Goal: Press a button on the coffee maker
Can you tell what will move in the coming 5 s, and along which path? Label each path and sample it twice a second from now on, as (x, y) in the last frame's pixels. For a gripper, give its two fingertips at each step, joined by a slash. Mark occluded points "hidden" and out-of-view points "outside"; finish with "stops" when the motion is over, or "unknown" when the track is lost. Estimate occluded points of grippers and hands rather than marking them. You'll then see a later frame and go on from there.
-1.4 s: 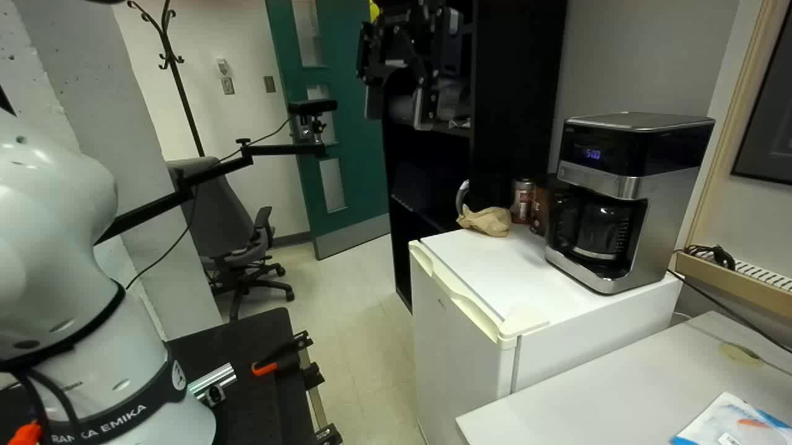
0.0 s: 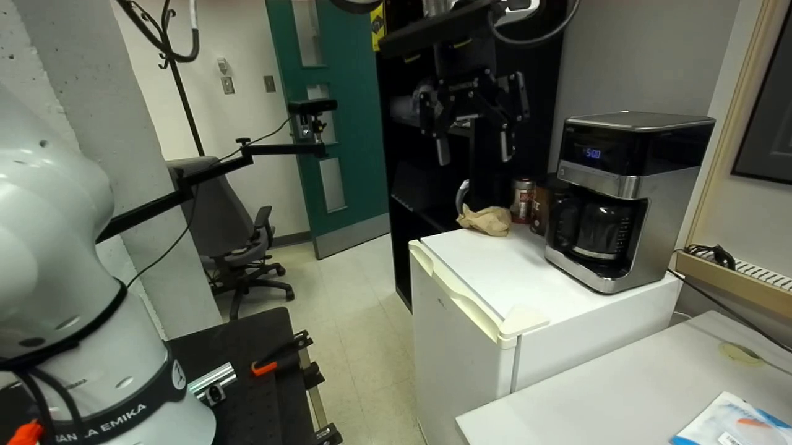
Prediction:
gripper: (507, 161)/(450, 165) (536, 163)/(487, 180) (540, 170)/(525, 180) (548, 172)/(548, 173) (560, 172)/(559, 172) (560, 173)/(560, 174) (560, 173)/(560, 174) (562, 173)/(562, 173) (568, 174)/(567, 175) (572, 174)/(572, 175) (543, 189)/(542, 190)

